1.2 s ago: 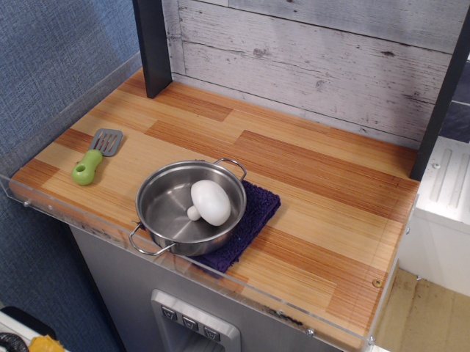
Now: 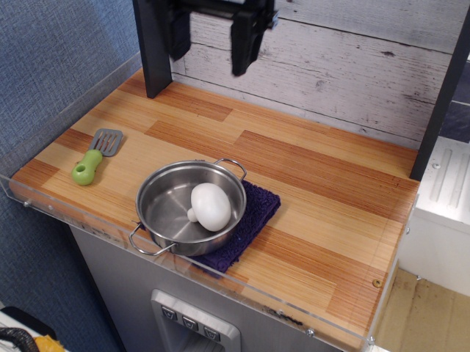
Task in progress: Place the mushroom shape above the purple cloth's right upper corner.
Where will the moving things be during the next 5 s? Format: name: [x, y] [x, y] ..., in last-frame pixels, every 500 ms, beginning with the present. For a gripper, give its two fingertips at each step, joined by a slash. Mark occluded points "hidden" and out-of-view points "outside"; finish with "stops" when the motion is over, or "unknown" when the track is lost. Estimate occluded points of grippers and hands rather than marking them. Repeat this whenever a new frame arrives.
white toy mushroom: [209, 208] [209, 208] [209, 208] [209, 208] [205, 203] [197, 168] [189, 114] [268, 98] [316, 125] [314, 155] [311, 164]
silver pot with two handles: [191, 208] [191, 208] [191, 208] [191, 208] [198, 211] stops
black robot gripper: [176, 59]/[238, 75] [159, 120]/[216, 143] [162, 164]/[215, 189] [177, 190]/[227, 217] [177, 205]/[224, 230] [171, 180]/[217, 201] [163, 130]/[211, 146] [241, 113]/[289, 129] [287, 139]/[335, 155] [287, 167]/[333, 185] [286, 175]/[329, 194]

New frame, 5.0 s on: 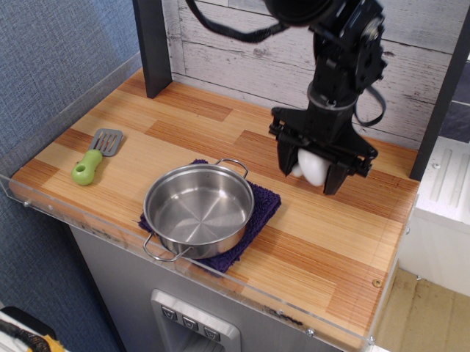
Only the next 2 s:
black robot gripper: [286, 175]/[329, 194] [285, 175]/[328, 192] [274, 140]/[324, 156] [262, 104]/[319, 119] [256, 83]/[316, 98]

